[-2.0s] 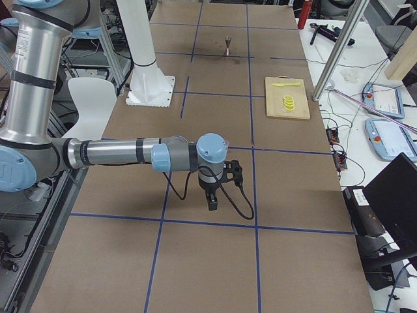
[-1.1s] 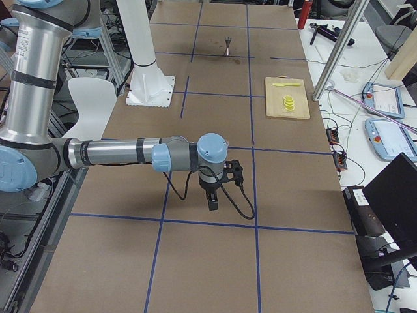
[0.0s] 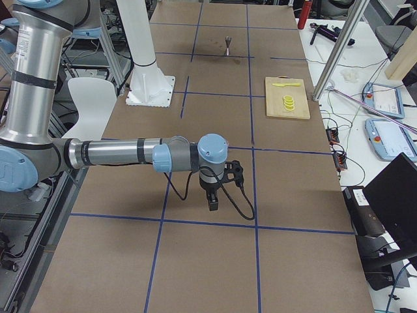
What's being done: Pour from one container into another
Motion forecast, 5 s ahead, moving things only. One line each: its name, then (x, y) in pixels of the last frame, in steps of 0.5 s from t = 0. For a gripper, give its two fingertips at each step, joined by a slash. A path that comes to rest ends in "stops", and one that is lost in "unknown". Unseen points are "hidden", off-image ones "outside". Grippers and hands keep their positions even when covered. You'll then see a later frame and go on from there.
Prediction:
robot's left gripper: outside/(230, 1) outside/(231, 0) (235, 5)/(232, 8) (233, 21)/(230, 26) (229, 32)/(228, 38) (226, 35)/(227, 40) (225, 35)/(226, 40) (225, 37)/(226, 43) (225, 42)/(226, 49) (225, 45)/(226, 52) (226, 47)/(227, 53)
robot's right gripper: (208, 185)/(211, 207) (208, 187)/(212, 208) (212, 187)/(215, 208) (213, 183)/(216, 205) (213, 182)/(216, 204) (213, 182)/(216, 203) (213, 182)/(217, 203) (213, 182)/(217, 203) (213, 182)/(217, 203) stops

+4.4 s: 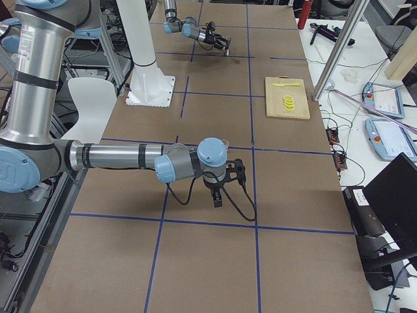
robot's right gripper: (213, 181)/(217, 202) (214, 179)/(217, 200) (213, 178)/(217, 199) (213, 178)/(217, 199) (213, 178)/(217, 199) (213, 178)/(217, 199) (213, 178)/(217, 199) (213, 178)/(217, 199) (214, 176)/(219, 196) (217, 163)/(222, 183) (218, 150)/(223, 169)

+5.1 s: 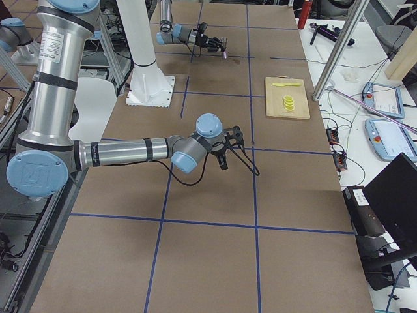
steel jigger: (224, 48) (221, 55) (217, 62) (215, 66) stops
robot's left gripper: (224, 52)/(223, 54) (219, 64)/(217, 66) (216, 70)/(214, 71) stops
robot's right gripper: (219, 147)/(224, 165) (221, 137)/(226, 154) (217, 134)/(221, 150) (211, 136)/(214, 150) (211, 134)/(212, 147) (217, 134)/(217, 148) (219, 136)/(218, 149) (220, 138)/(220, 151) (223, 140)/(222, 152) stops

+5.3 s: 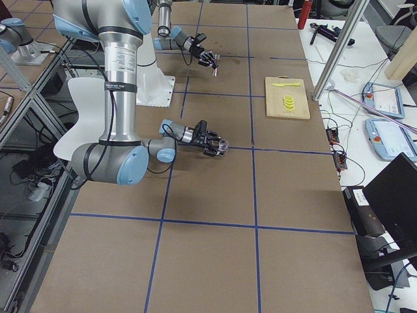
steel jigger: (215, 66) (215, 66) (215, 66) (215, 67) (215, 68) (215, 70) (216, 72) (216, 75) stops
small clear glass cup: (223, 147) (223, 147) (222, 134) (221, 119) (219, 103) (216, 85) (213, 67) (213, 67) (216, 66) (218, 65) (220, 63)
robot's left gripper: (216, 70)/(214, 71) (216, 70)/(215, 71) (216, 70)/(214, 71) (216, 70)/(214, 72) (215, 72)/(213, 74) (215, 75)/(213, 77) (217, 76)/(215, 77) (217, 79)/(215, 81) stops
robot's right gripper: (224, 143)/(224, 154) (225, 145)/(225, 152) (225, 141)/(225, 148) (225, 125)/(225, 132) (220, 101)/(222, 108) (216, 81)/(217, 87) (214, 72)/(216, 77) (212, 70)/(215, 74) (214, 68)/(217, 71) (216, 67)/(219, 69) (219, 67)/(222, 68)

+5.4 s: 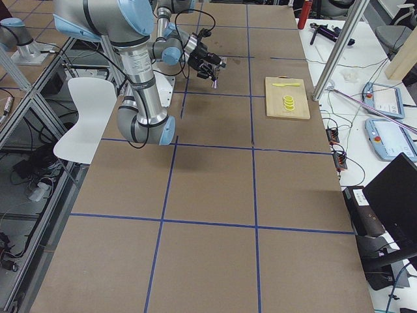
robot's right gripper: (221, 66)/(225, 67) (223, 65)/(227, 63) (223, 65)/(226, 63) (220, 65)/(223, 63) (220, 65)/(223, 63) (220, 65)/(224, 62) (220, 65)/(225, 61) (221, 65)/(225, 60) stops

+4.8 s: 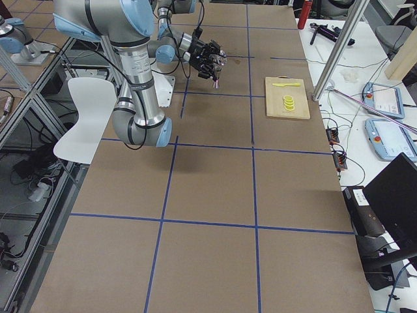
steel jigger: (216, 78) (216, 78) (216, 78) (217, 75) (218, 72) (224, 60) (227, 49) (228, 38) (228, 31) stops
small clear glass cup: (222, 57) (222, 57) (222, 57) (220, 58) (219, 59) (216, 74) (215, 85) (215, 93) (215, 98) stops
robot's left gripper: (217, 82)/(215, 83) (217, 82)/(215, 84) (217, 82)/(215, 84) (217, 81)/(215, 83) (218, 75)/(217, 77) (224, 65)/(222, 66) (228, 51)/(227, 52) (230, 38)/(229, 40) (227, 34)/(227, 36) stops
robot's right gripper: (221, 64)/(226, 58) (222, 64)/(226, 58) (222, 64)/(226, 57) (221, 64)/(225, 59) (218, 63)/(221, 63) (216, 74)/(218, 78) (215, 93)/(216, 99) (214, 100)/(216, 105) stops

